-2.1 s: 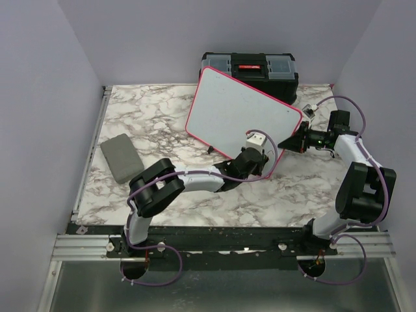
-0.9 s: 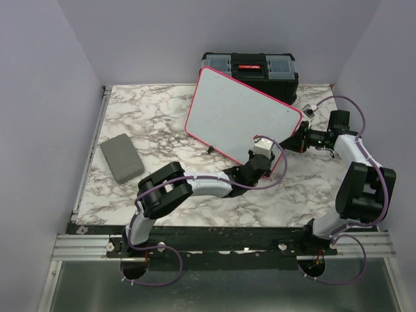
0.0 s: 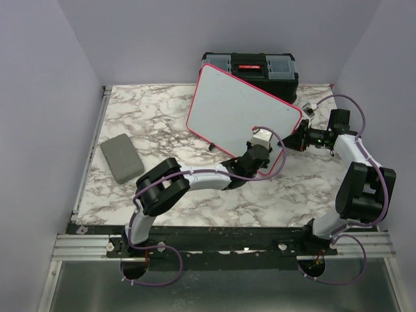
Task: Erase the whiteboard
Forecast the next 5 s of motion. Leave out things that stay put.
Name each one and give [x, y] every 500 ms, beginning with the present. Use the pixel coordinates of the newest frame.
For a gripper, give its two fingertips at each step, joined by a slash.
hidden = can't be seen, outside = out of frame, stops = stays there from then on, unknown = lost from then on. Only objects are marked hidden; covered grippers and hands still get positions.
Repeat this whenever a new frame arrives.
robot's left gripper: [264, 149]/[266, 150] [269, 156]/[271, 157] [268, 152]/[270, 153] [269, 144]/[270, 145] [268, 141]/[269, 142] [272, 161]/[273, 161] [271, 154]/[273, 155] [271, 149]/[273, 150] [262, 160]/[263, 161] [255, 152]/[256, 153] [257, 149]/[258, 150]

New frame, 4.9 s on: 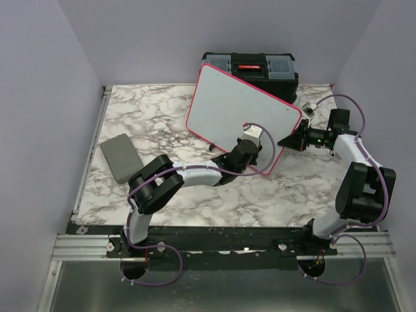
green eraser: hidden hidden hidden hidden hidden [222, 112] [240, 107] [263, 107] [256, 114] [241, 115] [258, 131]
robot's left gripper: [255, 148]/[256, 148] [264, 164]/[266, 164] [259, 167]/[260, 168] [250, 157]/[251, 158] [258, 145]/[260, 145] [226, 111]/[228, 111] [231, 103]/[233, 103] [276, 111]/[277, 111] [258, 111]/[259, 112] [222, 101]/[223, 101] [238, 107]/[239, 108]

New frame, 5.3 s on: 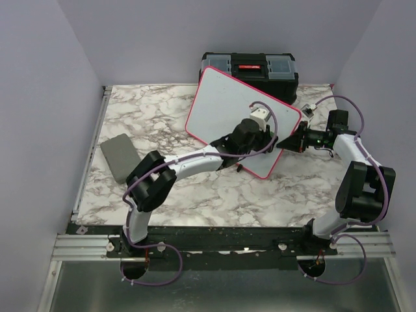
green eraser: [269, 142] [241, 142] [223, 125] [247, 131] [258, 147] [238, 143] [210, 125] [197, 133] [189, 162] [186, 172] [186, 177]
robot's left gripper: [270, 138]/[271, 139] [237, 143]/[238, 143] [217, 113]/[219, 113] [248, 123]/[250, 124] [270, 151]/[271, 151] [237, 138]/[238, 138] [213, 116]/[215, 116] [199, 138]/[200, 138] [191, 162]/[192, 162] [188, 170]/[190, 171] [188, 174]/[189, 174]
robot's right gripper: [277, 144]/[277, 144] [277, 144]/[277, 144] [277, 144]/[277, 144] [277, 145]/[277, 144] [277, 145]/[277, 144] [277, 144]/[277, 143] [277, 144]/[277, 143] [277, 139]/[277, 138] [275, 138]/[276, 137] [275, 147]/[275, 146] [274, 154]/[277, 148]

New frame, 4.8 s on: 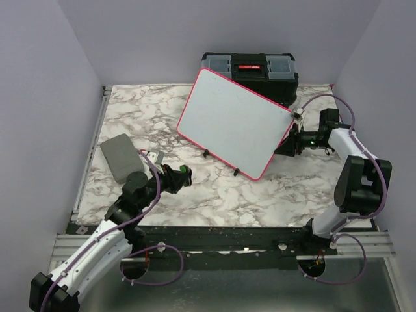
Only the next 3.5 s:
robot's left gripper: [188, 173]/[189, 173] [188, 175]/[190, 176] [186, 173]/[188, 173] [172, 162]/[192, 164] [174, 168]/[190, 170] [182, 172]/[199, 174] [158, 149]/[176, 148] [140, 141]/[161, 141]
robot's right gripper: [274, 152]/[276, 148] [277, 157]/[284, 147] [292, 156]/[303, 147] [317, 150]/[332, 146] [318, 148]/[333, 144] [290, 168]/[298, 154] [291, 150]/[308, 142] [315, 124]/[338, 128]

